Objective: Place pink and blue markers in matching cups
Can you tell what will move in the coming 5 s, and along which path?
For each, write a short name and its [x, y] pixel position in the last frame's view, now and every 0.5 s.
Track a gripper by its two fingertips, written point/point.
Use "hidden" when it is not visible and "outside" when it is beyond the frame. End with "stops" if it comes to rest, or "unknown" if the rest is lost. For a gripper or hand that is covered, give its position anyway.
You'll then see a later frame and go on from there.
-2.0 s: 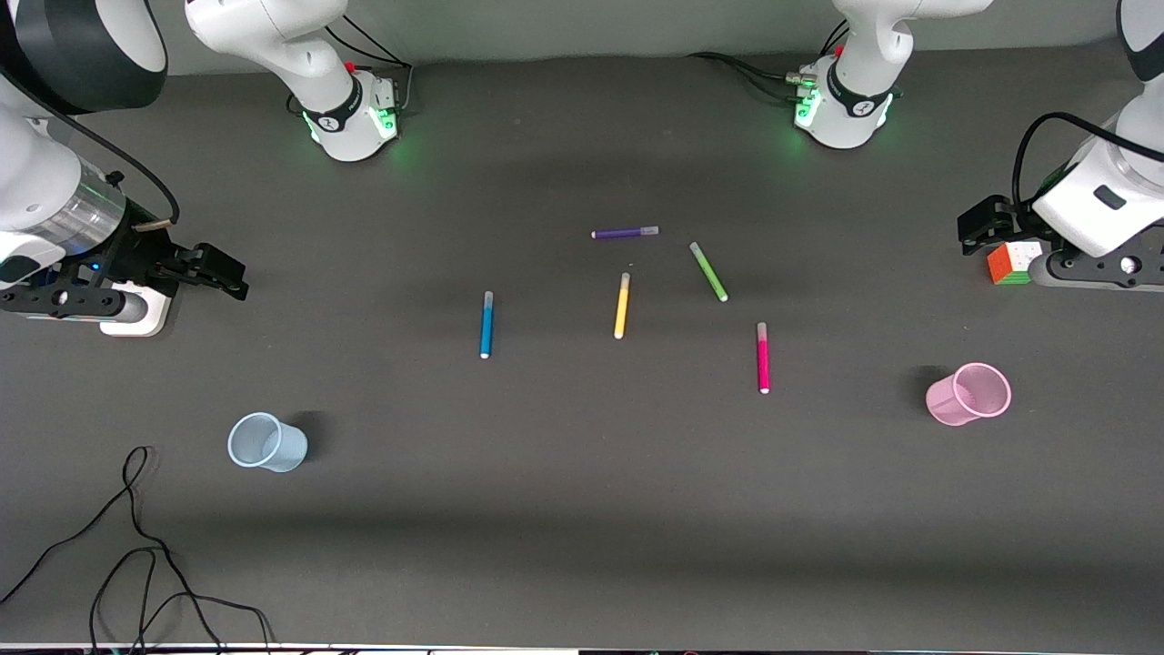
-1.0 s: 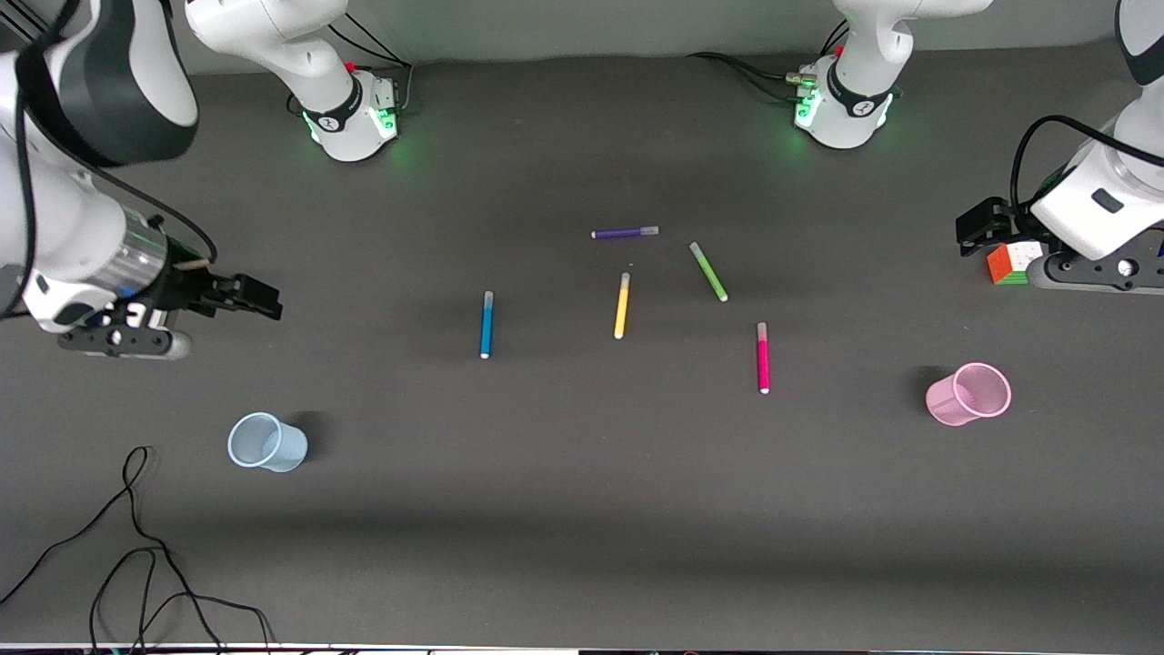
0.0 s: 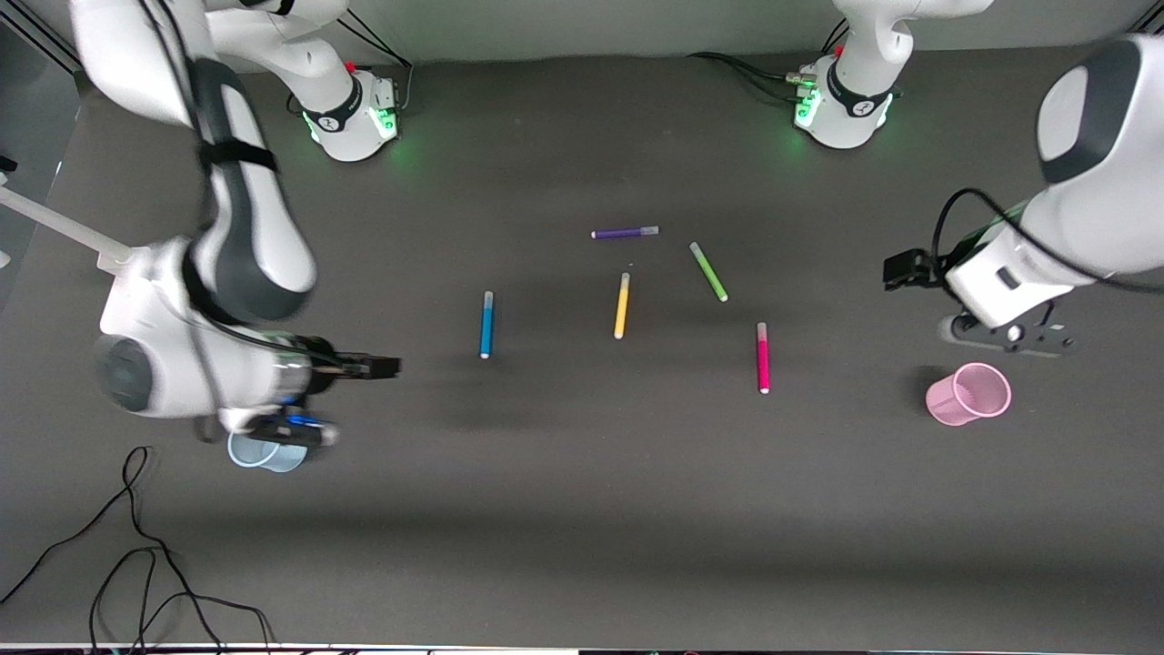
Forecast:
blue marker: [486, 324] [486, 324] [486, 324] [486, 324] [486, 324] hidden hidden [355, 400] [269, 435] [229, 468] [240, 461]
pink marker: [762, 357] [762, 357] [762, 357] [762, 357] [760, 357] [758, 357] [765, 360] [806, 362] hidden hidden hidden
robot's left gripper: [890, 283]/[957, 293] [827, 313]/[885, 324] [777, 337]/[827, 347] [736, 345]/[781, 356] [738, 352]/[759, 358] [743, 354]/[754, 357] [750, 359]/[761, 362] [778, 360]/[790, 363] [899, 359]/[913, 366] [984, 375]/[997, 385] [1006, 369]/[1017, 380]
robot's right gripper: [348, 359]/[397, 364] [431, 355]/[478, 355] [449, 344]/[494, 341] [458, 339]/[498, 336] [468, 336]/[489, 335] [475, 333]/[484, 333] [469, 352]/[477, 352] [390, 399]/[399, 400] [253, 445]/[264, 448] [206, 479]/[216, 483] [220, 477]/[230, 481]

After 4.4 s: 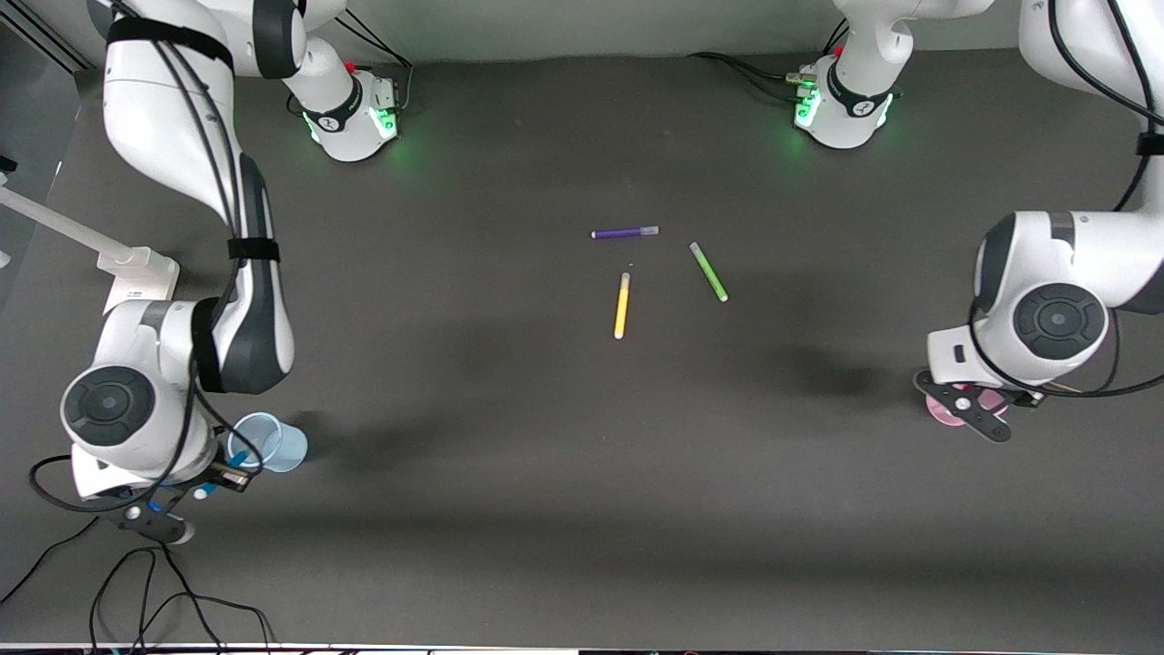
blue marker: [227, 469] [238, 463] [248, 456] [253, 449] stops
pink marker: hidden hidden [1002, 384] [991, 386] [980, 391] [979, 390] hidden [978, 388] stops
robot's left gripper: [972, 373]/[986, 382] [1002, 372]/[1014, 383] [1018, 358]/[1029, 369] [1012, 356]/[1021, 367] [998, 367]/[1006, 378] [995, 372]/[1007, 388] [1002, 376]/[1019, 398] [1021, 362]/[1052, 387] [1033, 317]/[1110, 356] [977, 312]/[1052, 320] [966, 315]/[1042, 323]
robot's right gripper: [215, 474]/[225, 478] [212, 479]/[222, 484] [233, 461]/[243, 464] [235, 454]/[246, 458] [214, 449]/[261, 468] [180, 427]/[235, 451] [148, 350]/[212, 364] [121, 292]/[189, 293] [127, 291]/[193, 291] [113, 282]/[178, 290] [138, 289]/[199, 294]

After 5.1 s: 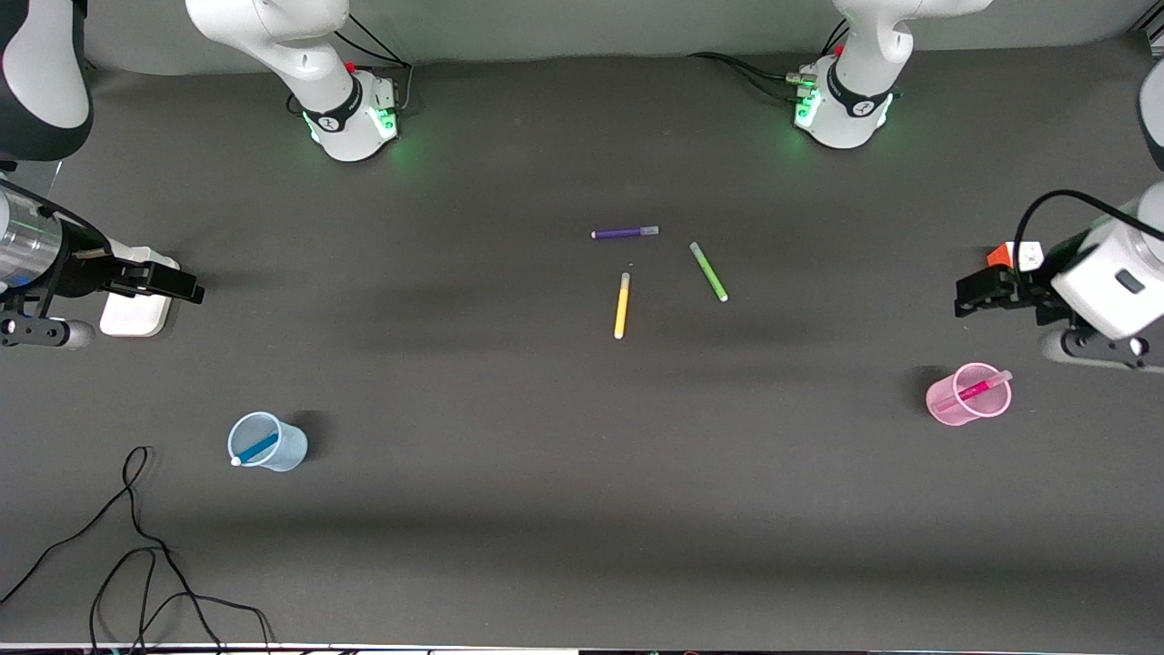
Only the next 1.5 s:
robot's left gripper: [960, 310]/[1035, 317] [960, 289]/[1035, 295] [996, 256]/[1080, 261] [994, 247]/[1077, 251]
robot's right gripper: [140, 292]/[201, 297] [145, 258]/[205, 261] [153, 267]/[214, 269] [188, 282]/[249, 284]

